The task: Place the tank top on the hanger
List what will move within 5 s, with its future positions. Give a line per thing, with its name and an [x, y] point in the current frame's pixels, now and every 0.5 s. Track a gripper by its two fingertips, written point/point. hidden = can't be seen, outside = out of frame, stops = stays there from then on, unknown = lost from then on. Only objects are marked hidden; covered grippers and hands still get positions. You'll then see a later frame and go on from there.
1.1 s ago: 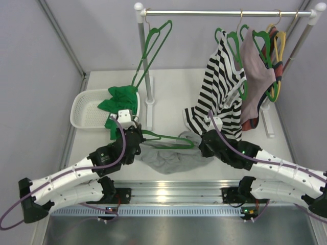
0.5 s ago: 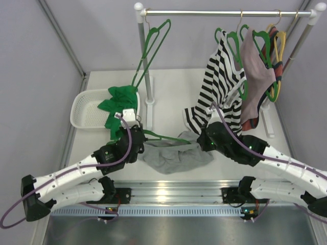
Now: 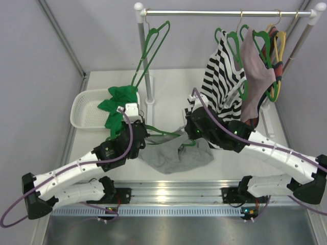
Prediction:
grey tank top: [174, 152] [174, 152] [174, 153] [173, 153] [173, 151] [176, 148] [181, 137] [187, 108] [184, 111] [189, 117] [187, 105]
green plastic hanger: [152, 136] [153, 135] [155, 133] [158, 131] [164, 128] [171, 126] [180, 110] [193, 71] [200, 74] [207, 74] [209, 57]
robot's left gripper: [143, 119]/[143, 119] [146, 119]/[146, 119] [147, 116]/[147, 116] [151, 112]/[151, 112] [156, 108]/[156, 108] [156, 102]/[164, 104] [147, 95]/[157, 97] [126, 85]/[137, 87] [129, 90]/[139, 93] [136, 99]/[146, 102] [137, 100]/[147, 103]
robot's right gripper: [186, 128]/[186, 128] [179, 124]/[179, 124] [172, 126]/[182, 121] [175, 138]/[184, 127] [174, 133]/[176, 131] [181, 132]/[181, 131] [197, 125]/[197, 125] [208, 85]/[209, 85] [212, 78]/[213, 78] [212, 84]/[213, 84] [211, 63]/[212, 63]

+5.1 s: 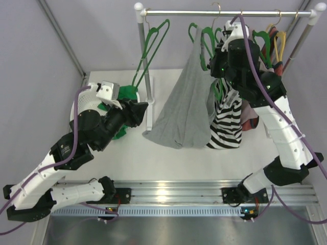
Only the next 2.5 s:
robot's left gripper: [137, 100]/[147, 103] [138, 100]/[147, 103] [138, 103]/[148, 105] [138, 104]/[147, 106] [137, 106]/[147, 107] [138, 114]/[147, 115]
robot's right gripper: [211, 61]/[212, 61] [211, 62]/[212, 62] [211, 63]/[214, 63] [212, 65]/[224, 65] [224, 96]/[237, 95] [219, 130]/[230, 129]

